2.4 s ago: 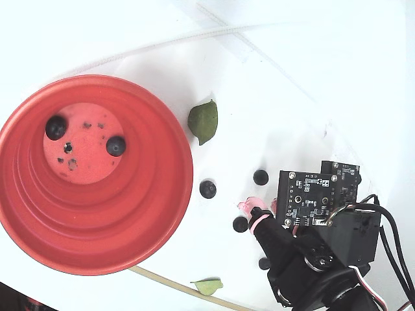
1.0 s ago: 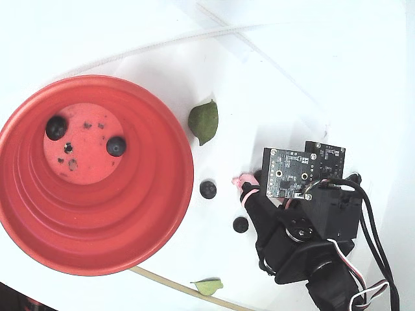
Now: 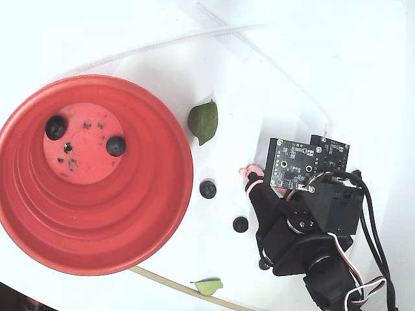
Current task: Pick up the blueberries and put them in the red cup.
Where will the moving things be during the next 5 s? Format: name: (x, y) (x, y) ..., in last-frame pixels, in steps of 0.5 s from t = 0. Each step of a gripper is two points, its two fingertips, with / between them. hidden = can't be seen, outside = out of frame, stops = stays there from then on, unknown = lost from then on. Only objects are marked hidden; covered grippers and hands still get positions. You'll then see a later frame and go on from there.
blueberry: hidden hidden hidden (265, 174) (277, 167) (286, 163) (281, 176) (256, 190) (202, 227) (141, 235) (89, 188)
gripper with pink fingertips: (251, 169)/(276, 172) (250, 172)/(271, 174) (242, 179)/(262, 177) (249, 172)/(269, 173) (265, 161)/(285, 164) (274, 156)/(295, 159) (266, 168)/(291, 170) (237, 184)/(267, 179) (180, 223)/(217, 209) (119, 232)/(155, 218) (83, 229)/(127, 213)

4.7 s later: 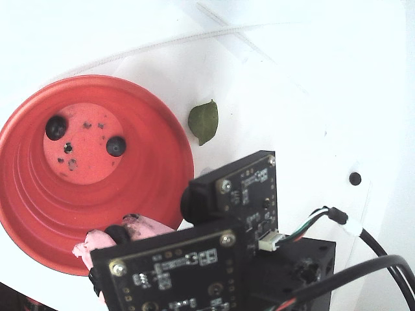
blueberry: (117, 238) (71, 154) (58, 167) stops
gripper with pink fingertips: (95, 236)/(131, 221) (75, 225)/(124, 207) (136, 216)/(184, 206) (206, 200)/(239, 197) (241, 203)/(270, 203) (259, 215)/(284, 215) (249, 232)/(276, 231) (231, 234)/(259, 232) (217, 230)/(244, 227) (211, 221)/(238, 218) (214, 210)/(240, 207)

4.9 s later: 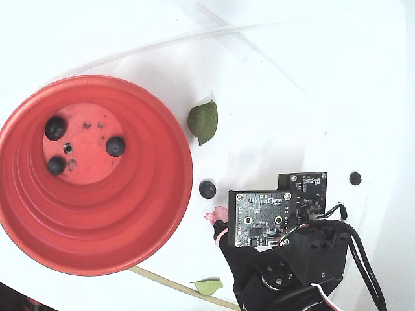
blueberry: (207, 189) (207, 189) hidden hidden hidden hidden hidden hidden (243, 174) (250, 173) (272, 173)
gripper with pink fingertips: (219, 211)/(245, 209) (195, 207)/(222, 202) (196, 192)/(222, 187) (191, 191)/(217, 186) (188, 189)/(214, 183) (192, 186)/(216, 181) (196, 183)/(217, 179) (210, 177)/(232, 175) (224, 171)/(247, 171) (236, 168)/(261, 168) (258, 167)/(284, 167)

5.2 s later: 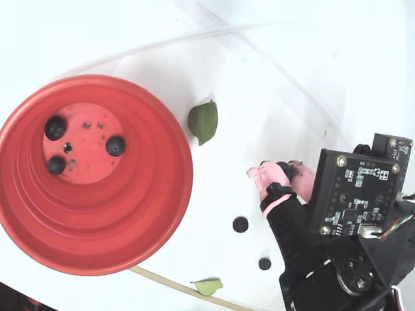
blueberry: (281, 172) (240, 189) (199, 206) (151, 214) (85, 165) (102, 132) (110, 126) stops
gripper with pink fingertips: (267, 166)/(293, 166) (221, 184)/(254, 178) (176, 201)/(215, 191) (127, 211)/(167, 198) (108, 215)/(155, 200) (158, 212)/(200, 202) (192, 219)/(229, 211) (217, 228)/(251, 222) (243, 238)/(273, 233) (220, 262)/(250, 254) (184, 289)/(215, 277)

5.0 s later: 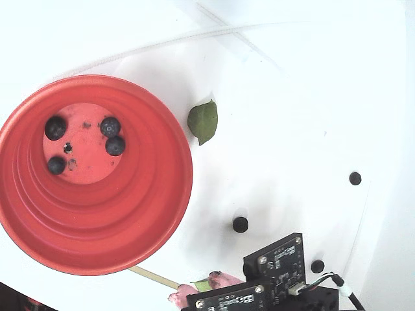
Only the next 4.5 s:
blueberry: (56, 165) (56, 165) (56, 165) (56, 164) (56, 164) (54, 162) (49, 155) (51, 149) (53, 143) (55, 138)
blueberry: (110, 126) (110, 126) (110, 126) (110, 126) (110, 126) (108, 124) (104, 119) stops
red cup: (95, 175) (95, 175) (95, 175) (94, 175) (93, 172) (91, 170) (87, 163) stops
gripper with pink fingertips: (184, 289)/(215, 277) (158, 294)/(189, 281) (140, 290)/(169, 277) (141, 266)/(170, 254) (139, 246)/(170, 235) (137, 244)/(168, 232) (133, 236)/(163, 224) (138, 245)/(169, 234) (143, 254)/(175, 244) (147, 261)/(179, 251)

